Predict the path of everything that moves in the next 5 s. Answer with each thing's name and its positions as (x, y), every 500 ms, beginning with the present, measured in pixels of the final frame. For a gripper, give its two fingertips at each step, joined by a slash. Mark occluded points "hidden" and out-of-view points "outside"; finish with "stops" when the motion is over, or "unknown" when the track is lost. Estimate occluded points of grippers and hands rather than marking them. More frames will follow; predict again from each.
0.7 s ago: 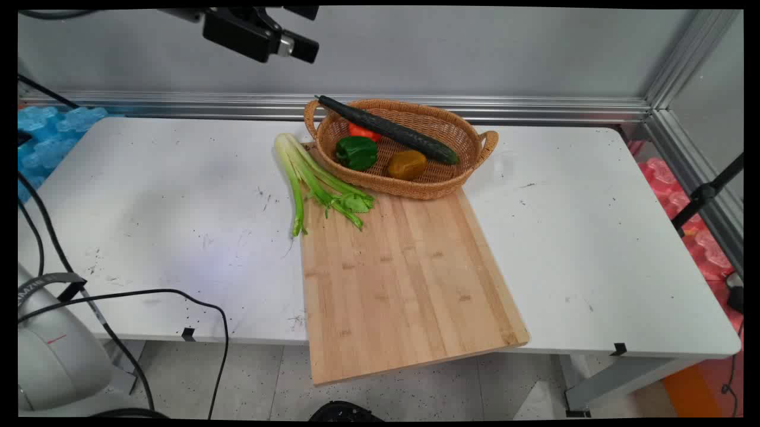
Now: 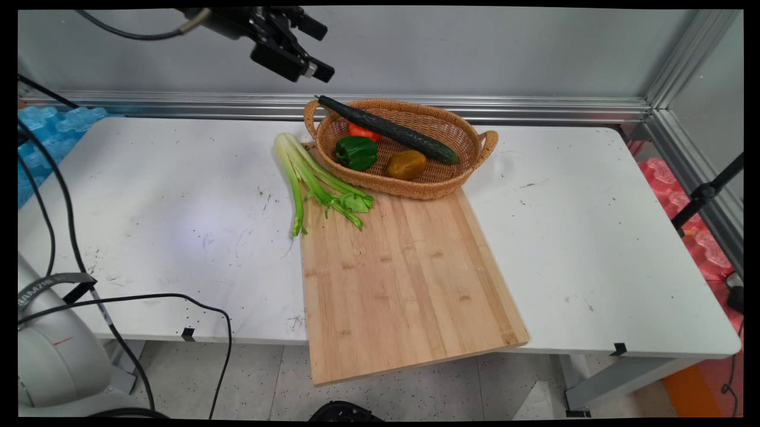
dark green cucumber: (391, 130) (391, 130) (391, 130) (391, 130) (391, 130) (391, 130) (393, 129) (393, 123) (385, 109) (377, 93) (377, 98)
black robot gripper: (331, 75)/(325, 33) (342, 93)/(341, 50) (352, 111)/(357, 68) (363, 125)/(374, 84) (372, 137)/(388, 99) (378, 144)/(397, 111) (386, 140)/(398, 122) (384, 133)/(393, 119) (377, 119)/(385, 103) (373, 104)/(379, 86) (373, 111)/(381, 93)

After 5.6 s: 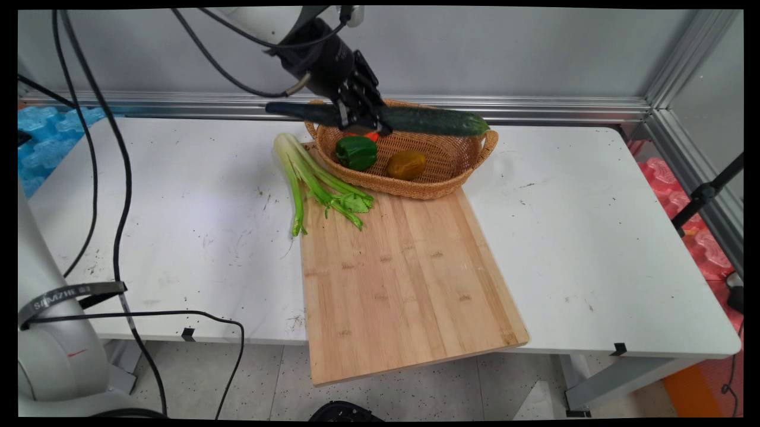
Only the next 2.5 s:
dark green cucumber: (380, 117) (392, 158) (403, 199) (415, 239) (419, 268) (418, 288)
black robot gripper: (376, 132)/(386, 116) (388, 173)/(396, 157) (400, 214)/(407, 197) (411, 254)/(417, 237) (415, 282)/(419, 263) (415, 302)/(419, 283)

